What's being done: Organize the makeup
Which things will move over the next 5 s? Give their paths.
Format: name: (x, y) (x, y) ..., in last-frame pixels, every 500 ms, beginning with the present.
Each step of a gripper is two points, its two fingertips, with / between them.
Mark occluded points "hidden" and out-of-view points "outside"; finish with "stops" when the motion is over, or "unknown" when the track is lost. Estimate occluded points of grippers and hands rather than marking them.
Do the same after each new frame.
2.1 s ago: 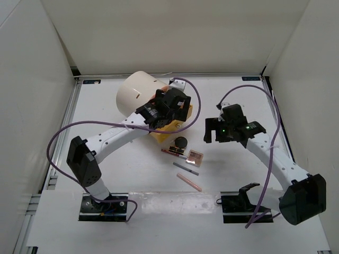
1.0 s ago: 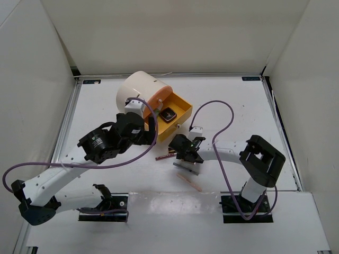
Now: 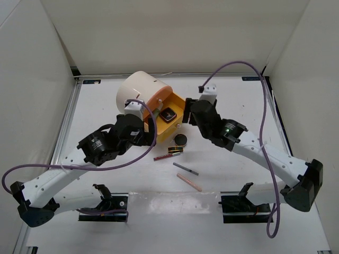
round black jar: (180, 140) (180, 140) (180, 140) hidden hidden hidden hidden hidden hidden hidden (174, 115)
robot's left gripper: (136, 131)/(156, 134) (135, 132)/(155, 134) (149, 127)/(168, 132) (184, 141)/(199, 152) (174, 144)/(189, 151) (172, 141)/(188, 144) (175, 138)/(187, 139) (184, 136)/(197, 140) (170, 98)/(185, 99) (165, 104)/(182, 105) (166, 90)/(185, 94)
robot's right gripper: (185, 111)/(200, 111) (164, 108)/(177, 104) (166, 106)/(184, 101) (227, 92)/(246, 99) (232, 107)/(250, 114) (231, 109)/(248, 116) (231, 109)/(249, 116) (235, 107)/(253, 115) (236, 107)/(252, 115) (233, 109)/(250, 116) (220, 114)/(237, 114)

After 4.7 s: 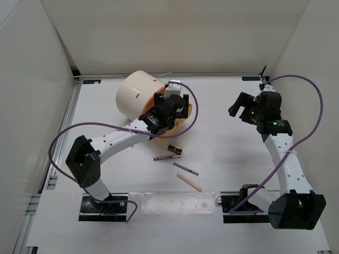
yellow drawer: (167, 115) (167, 115) (167, 115) (164, 115) (155, 114) (152, 111) stops
robot's left gripper: (164, 104)/(183, 106) (142, 63)/(162, 64) (107, 72)/(120, 72) (118, 78)/(127, 79) (121, 81)/(130, 82) (116, 79)/(126, 80) (100, 77)/(110, 74) (107, 70)/(115, 69) (122, 75)/(131, 76) stops
robot's right gripper: (230, 109)/(247, 115) (201, 125)/(215, 119) (190, 139)/(201, 130) (176, 127)/(182, 121) (161, 115)/(167, 111) (157, 111)/(165, 106) (165, 119)/(175, 110) (160, 125)/(169, 117) (156, 117)/(162, 112) (157, 116)/(159, 115) (168, 125)/(170, 123)

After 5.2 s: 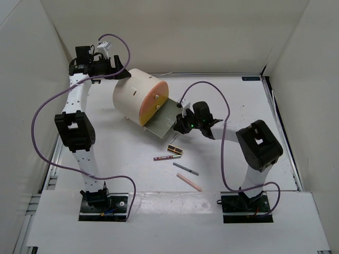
black and gold lipstick: (175, 150) (175, 150) (175, 149) (174, 146) (180, 139) (165, 116) (163, 119) (163, 119) (163, 119) (163, 119) hidden
red lip gloss with silver cap: (167, 158) (167, 158) (167, 156) (164, 148) (146, 167) (131, 181) (128, 185) (129, 184) (131, 182) (141, 166) hidden
small clear vial: (174, 139) (174, 139) (174, 139) hidden (179, 132) stops
robot's left gripper: (120, 75)/(130, 75) (118, 72)/(130, 72) (108, 81)/(125, 79) (128, 120)/(146, 120) (131, 131)/(148, 131) (125, 176)/(143, 171) (123, 190)/(140, 181) (124, 190)/(135, 178) (128, 186)/(131, 182) (138, 169)/(141, 168) (169, 129)/(171, 130)
robot's right gripper: (174, 128)/(176, 126) (174, 133)/(182, 125) (179, 147)/(186, 138) (174, 149)/(176, 146) (184, 144)/(186, 141) (165, 120)/(170, 115) (166, 122)/(176, 113) (172, 123)/(182, 113) (176, 122)/(187, 113) (183, 119)/(195, 111) (197, 131)/(214, 125)

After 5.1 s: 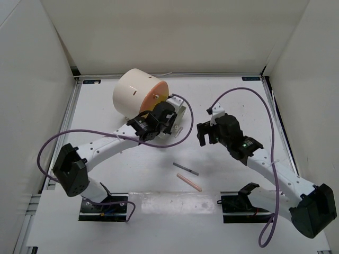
grey makeup pencil: (186, 169) (186, 169) (186, 168) (187, 167) hidden hidden (168, 112) (156, 121) hidden (155, 119) (155, 119)
robot's left gripper: (169, 122)/(171, 124) (169, 112)/(171, 114) (161, 112)/(173, 121) (151, 102)/(169, 110) (134, 115)/(153, 120) (131, 127)/(149, 131) (125, 129)/(144, 131) (129, 130)/(147, 133) (166, 152)/(177, 167) (183, 174)/(186, 192) (193, 175)/(194, 185)
robot's right gripper: (198, 135)/(214, 128) (193, 149)/(207, 140) (185, 166)/(194, 155) (183, 167)/(188, 161) (187, 160)/(187, 160) (182, 113)/(182, 113) (172, 106)/(174, 106) (170, 111)/(176, 112) (222, 103)/(237, 113) (236, 118)/(251, 129) (232, 123)/(247, 134)

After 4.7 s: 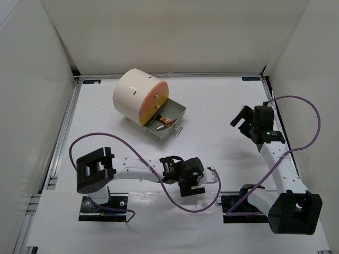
small clear vial: (179, 132) (179, 132) (179, 132) (179, 132) (179, 132) hidden hidden hidden hidden hidden (155, 121)
robot's left gripper: (189, 174)/(191, 191) (193, 177)/(193, 180) (179, 131)/(180, 133) (164, 104)/(169, 109) (157, 100)/(172, 110) (133, 113)/(151, 117) (127, 124)/(146, 127) (125, 125)/(144, 128) (119, 122)/(139, 125) (117, 121)/(137, 123) (114, 104)/(135, 102)
robot's right gripper: (233, 122)/(248, 132) (235, 123)/(250, 133) (226, 124)/(242, 132) (210, 129)/(227, 133) (195, 127)/(207, 130) (179, 131)/(190, 133) (173, 131)/(185, 132) (180, 128)/(186, 129) (189, 136)/(189, 136) (179, 113)/(179, 113) (165, 104)/(178, 105)

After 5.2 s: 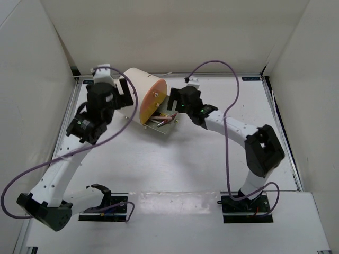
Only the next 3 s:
grey-green drawer: (164, 115) (164, 115) (163, 115) (158, 113) (155, 114) (157, 115) (158, 115)
red lip gloss with silver cap: (167, 120) (167, 120) (166, 120) (157, 116) hidden hidden hidden
robot's left gripper: (107, 94)/(128, 91) (92, 60)/(107, 57) (103, 78)/(115, 75) (116, 91)/(128, 90) (116, 93)/(128, 92) (102, 94)/(116, 91) (78, 112)/(95, 101)
robot's right gripper: (170, 102)/(186, 104) (193, 111)/(210, 111) (180, 124)/(195, 121) (166, 113)/(181, 112) (160, 109)/(174, 110) (193, 101)/(209, 106) (232, 107)/(249, 114)

